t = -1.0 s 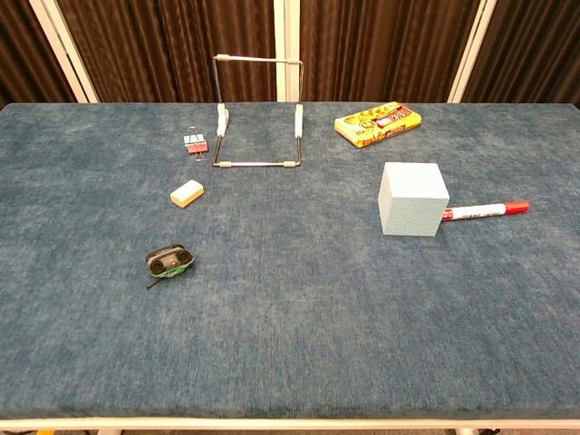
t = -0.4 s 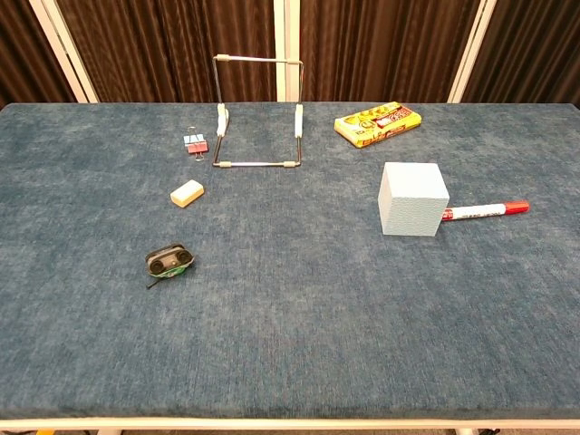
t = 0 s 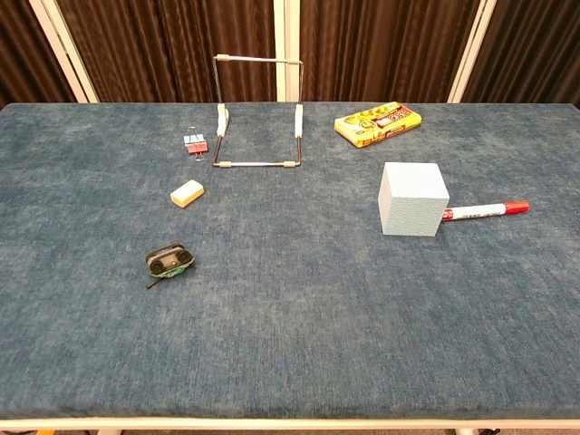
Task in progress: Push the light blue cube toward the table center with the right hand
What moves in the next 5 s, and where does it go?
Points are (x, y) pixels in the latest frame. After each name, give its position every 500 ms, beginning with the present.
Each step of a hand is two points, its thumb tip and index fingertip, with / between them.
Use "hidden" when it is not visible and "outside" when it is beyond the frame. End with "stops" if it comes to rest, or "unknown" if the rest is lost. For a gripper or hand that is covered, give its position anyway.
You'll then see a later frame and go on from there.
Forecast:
light blue cube: (412, 198) (412, 198) (412, 198) (412, 198) (412, 198) (401, 197) (345, 192) (298, 188) (302, 190) (260, 193) (207, 203)
red and white marker: (481, 211) (481, 211) (481, 211) (482, 211) (488, 205) (484, 196) (419, 192) (371, 185) (380, 181) (338, 182) (295, 184)
right robot hand: outside (513, 207)/(484, 174) (497, 222)/(477, 199) (485, 218)/(477, 205) (492, 211)/(482, 200) (491, 203)/(480, 191) (426, 199)/(416, 187) (379, 193)/(368, 180) (386, 188)/(375, 176) (343, 188)/(334, 177) (300, 190)/(290, 178)

